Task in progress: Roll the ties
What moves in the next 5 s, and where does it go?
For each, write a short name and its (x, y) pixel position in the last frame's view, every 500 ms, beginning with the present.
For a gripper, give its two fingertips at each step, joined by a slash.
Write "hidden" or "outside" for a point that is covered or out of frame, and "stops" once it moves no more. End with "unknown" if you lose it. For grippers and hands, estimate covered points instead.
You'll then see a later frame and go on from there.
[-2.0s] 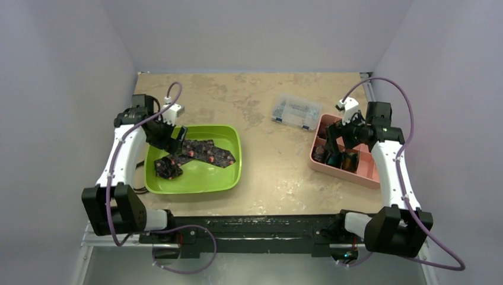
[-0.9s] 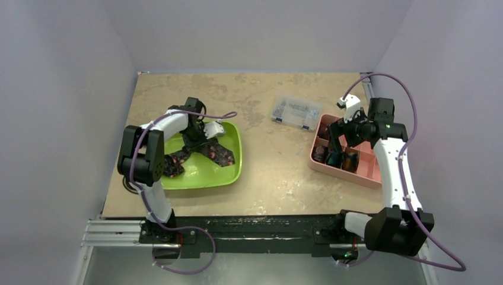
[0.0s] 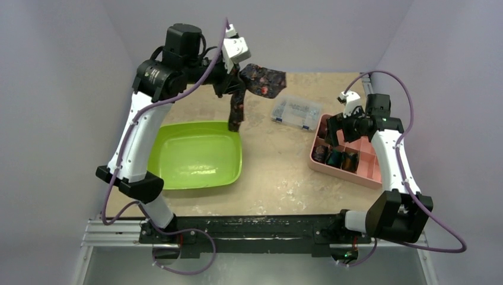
dark floral tie: (253, 89) (281, 164) (260, 190) (260, 191) (260, 191) (260, 191) (260, 191) (260, 191) (260, 191) (264, 186) (277, 178)
green plastic tub: (194, 155) (194, 155) (194, 155) (194, 155) (194, 124) (191, 97) (190, 91) stops
pink divided tray: (348, 152) (348, 152) (348, 152) (348, 152) (355, 127) (356, 98) (355, 91) stops
robot's left gripper: (246, 84)/(247, 84) (270, 138)/(270, 138) (233, 149)/(238, 167) (186, 202)/(186, 204) (188, 174)/(190, 178) (189, 129)/(195, 137) (233, 147)/(238, 160) (201, 137)/(212, 143) (195, 139)/(207, 144) (198, 141)/(208, 148) (247, 165)/(246, 180)
robot's right gripper: (325, 140)/(344, 132) (332, 136)/(352, 131) (348, 168)/(358, 160) (353, 196)/(354, 195) (353, 172)/(355, 171) (353, 124)/(355, 123) (325, 143)/(335, 134) (284, 186)/(279, 163) (263, 185)/(259, 164) (274, 162)/(274, 162) (307, 159)/(307, 159)

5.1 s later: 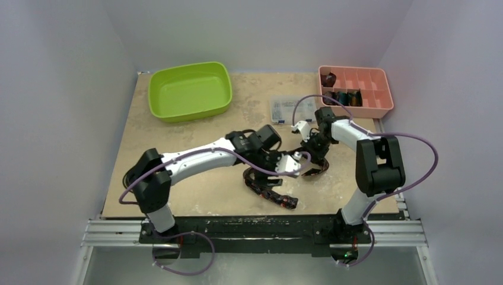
dark floral tie: (281, 176) (294, 173) (290, 166) (279, 170) (271, 157) (272, 157) (278, 157) stops
robot's left gripper: (275, 174)/(272, 189) (295, 203)/(292, 214) (231, 171)/(231, 171) (187, 150)/(183, 169) (192, 147)/(195, 168) (194, 145)/(202, 163) (192, 146)/(201, 163) (191, 147)/(201, 163) (190, 146)/(201, 162) (188, 146)/(199, 162) (189, 142)/(199, 158)
robot's right gripper: (313, 162)/(313, 162) (321, 167)/(321, 167) (326, 176)/(326, 176) (324, 174)/(329, 167) (330, 156)/(337, 149) (310, 173)/(312, 170) (347, 139)/(354, 134) (292, 169)/(296, 163) (294, 174)/(297, 169) (331, 156)/(334, 152) (336, 145)/(342, 140)

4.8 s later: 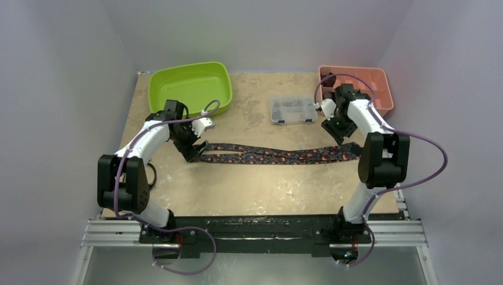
dark floral tie: (278, 157) (278, 157) (276, 161) (275, 163) stops
robot's left gripper: (188, 145)/(199, 160) (192, 136)/(199, 152) (194, 154)/(195, 157) (191, 160)/(191, 161) (190, 162)/(190, 163) (190, 160)/(190, 162) (190, 161)/(190, 162) (187, 155)/(187, 155) (185, 165)/(185, 165) (184, 164)/(184, 172) (179, 126)/(191, 147)
robot's right gripper: (339, 144)/(346, 138) (335, 152)/(340, 149) (338, 165)/(342, 162) (343, 161)/(347, 158) (338, 152)/(342, 149) (339, 173)/(344, 170) (342, 171)/(342, 171) (344, 161)/(344, 161) (342, 165)/(342, 165) (339, 165)/(343, 162) (343, 153)/(349, 150)

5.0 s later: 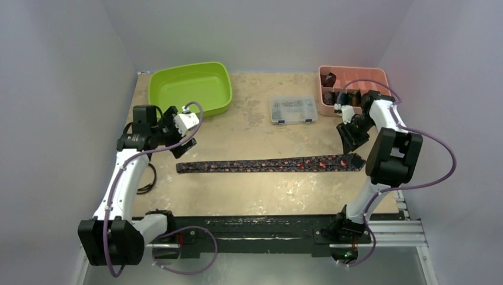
dark floral tie: (273, 165) (277, 166) (303, 170) stops
robot's left gripper: (180, 126)/(192, 146) (185, 148)/(193, 166) (189, 145)/(197, 164) (204, 150)/(208, 170) (209, 138)/(221, 150) (201, 166)/(214, 158) (204, 167)/(210, 163) (207, 170)/(212, 166) (217, 165)/(217, 165) (222, 167)/(222, 167) (215, 166)/(217, 165)
robot's right gripper: (344, 153)/(349, 151) (350, 164)/(352, 163) (377, 168)/(380, 167) (347, 149)/(350, 147) (304, 111)/(317, 103) (246, 149)/(250, 146) (229, 169)/(230, 169) (231, 170)/(231, 170) (231, 171)/(231, 171) (231, 172)/(231, 172) (234, 165)/(241, 158)

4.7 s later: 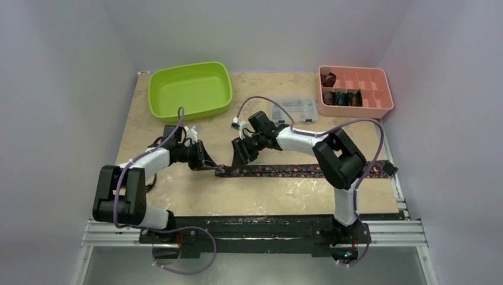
robot's left gripper: (217, 167)/(218, 167) (212, 166)/(215, 164) (211, 168)/(215, 165) (209, 171)/(215, 166) (209, 172)/(213, 169) (204, 165)/(212, 162) (199, 151)/(205, 160) (207, 165)/(206, 178) (207, 160)/(209, 172) (205, 171)/(212, 170) (208, 171)/(213, 168)
robot's right gripper: (232, 169)/(236, 167) (237, 170)/(241, 164) (237, 173)/(240, 168) (236, 173)/(239, 169) (239, 175)/(241, 173) (237, 173)/(242, 162) (241, 179)/(245, 164) (241, 175)/(243, 166) (240, 165)/(246, 156) (237, 167)/(239, 167) (228, 169)/(228, 169)

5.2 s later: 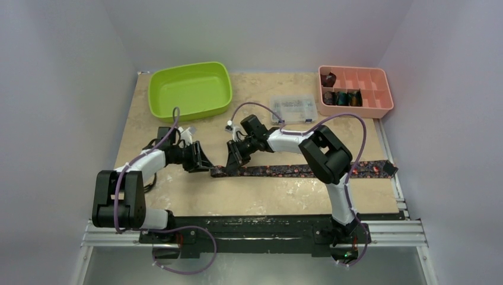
robot's left gripper: (210, 169)/(214, 167) (213, 171)/(215, 169) (223, 167)/(223, 167) (225, 167)/(225, 167) (230, 167)/(230, 167) (236, 170)/(238, 168) (238, 168)/(238, 168) (241, 168)/(241, 168) (226, 156)/(233, 159) (226, 167)/(226, 184) (234, 168)/(232, 183)
robot's right gripper: (226, 171)/(226, 171) (228, 174)/(228, 174) (228, 173)/(228, 172) (231, 169)/(232, 168) (238, 166)/(241, 165) (239, 170)/(243, 170) (239, 172)/(244, 172) (240, 171)/(242, 171) (243, 173)/(243, 173) stops

